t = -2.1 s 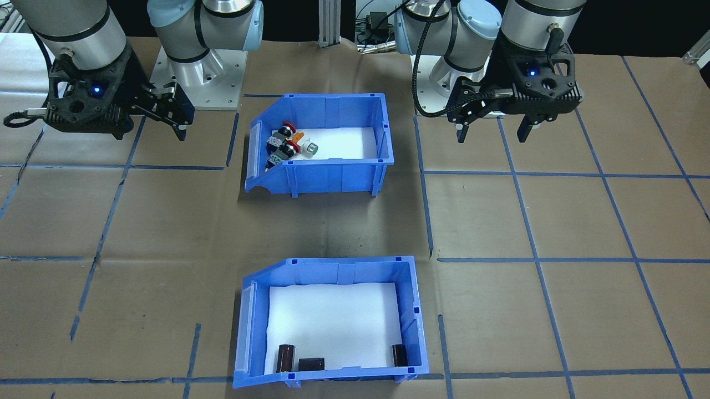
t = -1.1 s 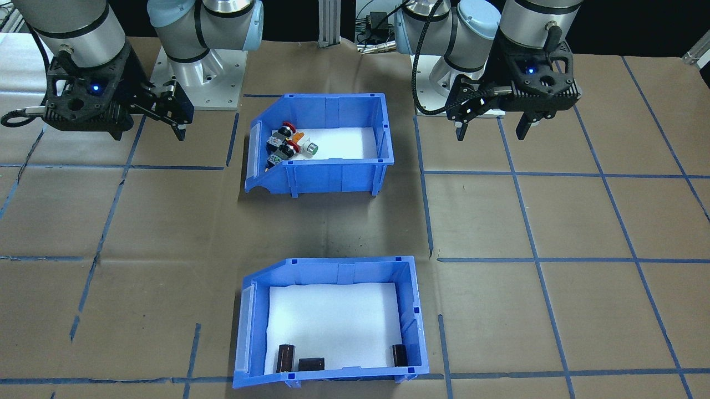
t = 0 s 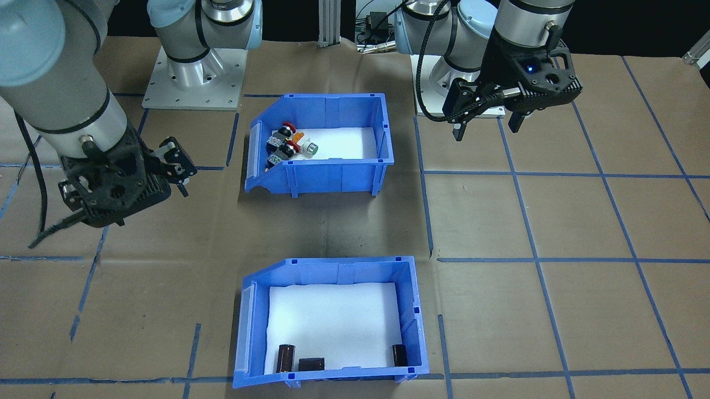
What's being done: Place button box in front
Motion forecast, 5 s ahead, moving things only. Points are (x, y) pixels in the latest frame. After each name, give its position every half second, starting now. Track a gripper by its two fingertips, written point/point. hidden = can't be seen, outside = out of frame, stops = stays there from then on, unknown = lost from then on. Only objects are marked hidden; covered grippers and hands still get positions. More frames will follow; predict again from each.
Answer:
blue bin with push buttons: (322, 146) (322, 146) (322, 146) (322, 146) (322, 146) (322, 147) (322, 148) (322, 149) (329, 154) (354, 172) (380, 189)
blue bin with black capacitors: (331, 321) (331, 321) (331, 321) (331, 321) (331, 321) (318, 323) (276, 330) (235, 337) (192, 331) (145, 293) (97, 255)
left gripper: (120, 224)/(185, 195) (190, 280)/(234, 254) (276, 294)/(299, 268) (334, 291)/(342, 264) (348, 296)/(350, 273) (335, 300)/(337, 283) (293, 303)/(295, 289) (250, 305)/(253, 295) (204, 296)/(207, 288) (148, 256)/(151, 249) (91, 216)/(95, 209)
right gripper: (458, 141)/(514, 132) (445, 130)/(498, 113) (425, 118)/(467, 98) (396, 110)/(422, 88) (369, 108)/(382, 87) (355, 110)/(362, 92) (349, 112)/(354, 98) (343, 115)/(346, 105) (344, 121)/(345, 113) (365, 135)/(366, 127) (385, 148)/(387, 140)

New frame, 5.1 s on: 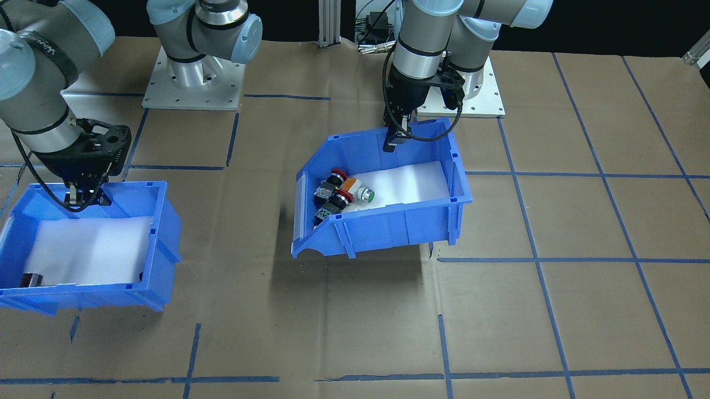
blue bin with push buttons: (385, 193) (360, 232) (335, 270) (309, 309) (305, 312) (305, 313) (311, 316) stops
blue bin with black capacitors: (88, 247) (91, 242) (93, 237) (96, 232) (100, 228) (103, 224) (107, 216) (119, 203) (132, 189) (168, 176) (228, 168)
left gripper: (80, 207)/(83, 201) (82, 202)/(85, 196) (84, 197)/(88, 190) (86, 192)/(90, 185) (88, 190)/(92, 184) (91, 187)/(95, 181) (96, 180)/(99, 173) (110, 166)/(114, 160) (125, 151)/(128, 145) (171, 138)/(173, 132) (243, 132)/(243, 125)
right gripper: (389, 151)/(392, 143) (370, 189)/(371, 181) (351, 228)/(351, 220) (331, 267)/(330, 258) (329, 271)/(328, 261) (327, 274)/(327, 257) (324, 280)/(326, 237) (352, 242)/(375, 209) (383, 200)/(427, 179) (414, 150)/(471, 141) (438, 110)/(497, 110)

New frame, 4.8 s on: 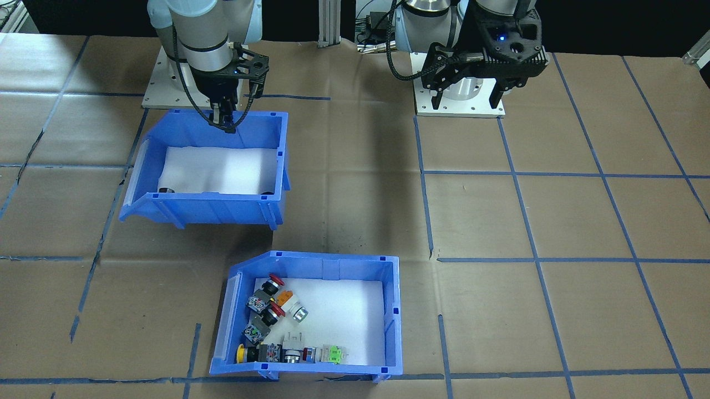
blue bin with black capacitors: (212, 168) (258, 166) (273, 166) (284, 165) (291, 166) stops
left gripper: (226, 132)/(226, 125) (275, 132)/(275, 125) (289, 132)/(289, 125) (299, 132)/(299, 125) (302, 133)/(304, 123) (294, 134)/(303, 119) (286, 136)/(301, 114) (228, 144)/(264, 128) (167, 153)/(224, 143) (144, 138)/(202, 137) (131, 132)/(190, 135)
right gripper: (435, 110)/(494, 109) (444, 111)/(503, 113) (448, 113)/(507, 116) (452, 116)/(511, 119) stops

